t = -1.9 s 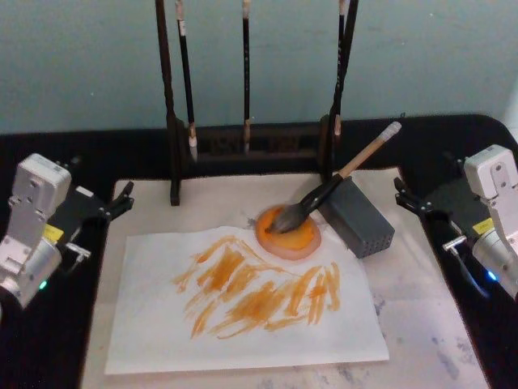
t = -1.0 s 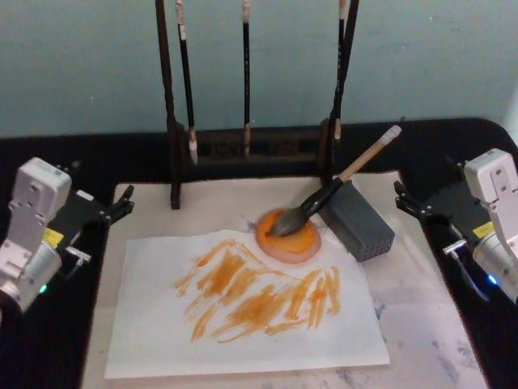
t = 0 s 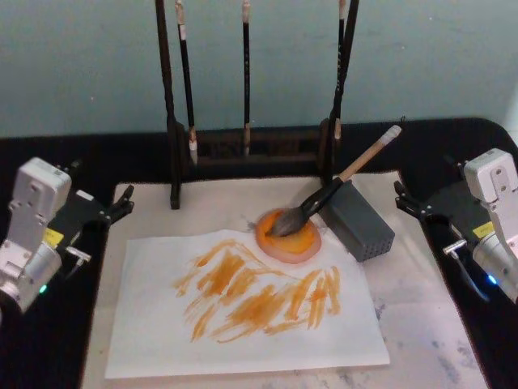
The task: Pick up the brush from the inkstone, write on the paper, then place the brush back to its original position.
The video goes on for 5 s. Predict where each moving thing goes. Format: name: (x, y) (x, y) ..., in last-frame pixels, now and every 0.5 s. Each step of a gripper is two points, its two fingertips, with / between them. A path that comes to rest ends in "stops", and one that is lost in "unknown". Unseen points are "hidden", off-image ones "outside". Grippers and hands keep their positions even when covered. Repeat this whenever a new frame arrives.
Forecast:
right gripper: (397, 183)/(448, 158) (397, 183)/(448, 158) (394, 179)/(444, 157) (389, 170)/(429, 162) (379, 166)/(395, 169) (372, 155)/(385, 162) (365, 144)/(375, 154) (360, 141)/(371, 153) (358, 143)/(369, 154) (362, 147)/(369, 154) (368, 151)/(372, 153)

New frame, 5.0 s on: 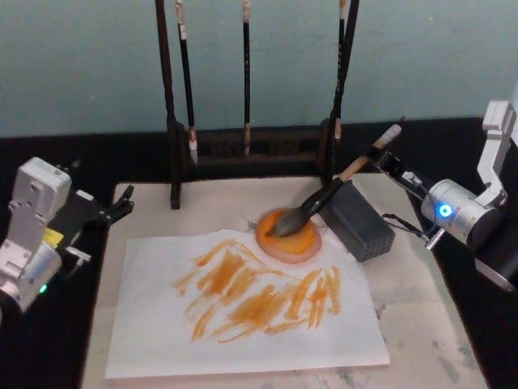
large calligraphy brush: (330, 186) (331, 183) (333, 169) (332, 163) (342, 166) (362, 179) (357, 199) (350, 216) (347, 225) (346, 233) (345, 242)
right gripper: (368, 151)/(372, 153) (368, 148)/(372, 151) (364, 131)/(370, 131) (349, 119)/(360, 119) (356, 123)/(369, 118) (371, 144)/(385, 139) (360, 166)/(376, 161) (348, 191)/(364, 184) (344, 203)/(360, 196) (342, 213)/(357, 205) (340, 224)/(354, 214)

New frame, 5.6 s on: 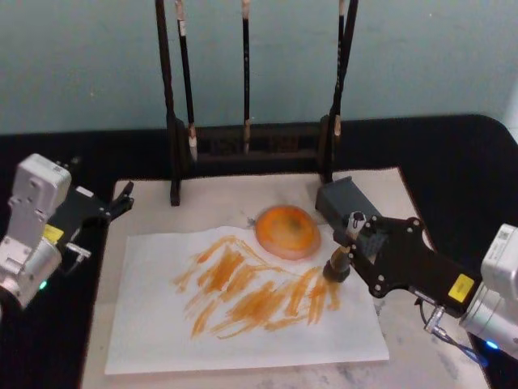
large calligraphy brush: (344, 253) (339, 259) (338, 249) (347, 217) (361, 177) (355, 166) (345, 163) (337, 165) (335, 169) (333, 173) (335, 177)
right gripper: (337, 236)/(350, 224) (333, 239)/(348, 226) (336, 228)/(349, 216) (353, 191)/(365, 181) (378, 141)/(391, 137) (378, 123)/(389, 122) (371, 119)/(379, 122) (364, 122)/(371, 125) (364, 130)/(371, 132) (365, 137)/(370, 138) (367, 141)/(372, 142)

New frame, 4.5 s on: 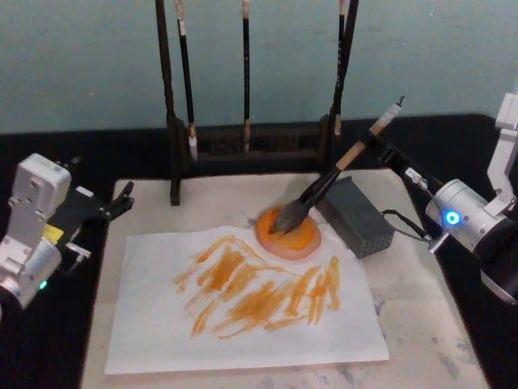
large calligraphy brush: (333, 173) (335, 177) (336, 181) (337, 184) (337, 185) (336, 187) (336, 189) stops
right gripper: (365, 137)/(370, 138) (367, 141)/(372, 142) (369, 145)/(374, 147) (370, 149)/(375, 150) (371, 150)/(376, 152) (367, 148)/(375, 156) (365, 147)/(375, 159) (369, 151)/(380, 163) (375, 154)/(389, 164) (386, 153)/(405, 164) (376, 161)/(405, 163)

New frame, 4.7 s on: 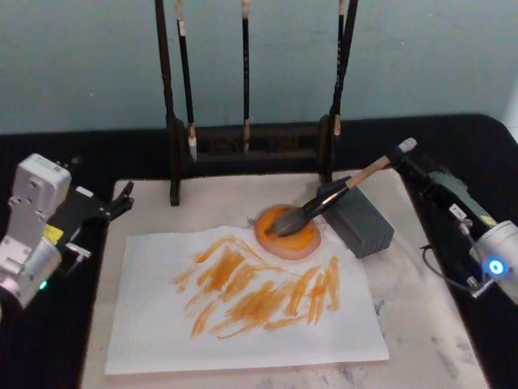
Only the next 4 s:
right gripper: (390, 152)/(411, 164) (367, 167)/(402, 162) (348, 179)/(394, 161) stops

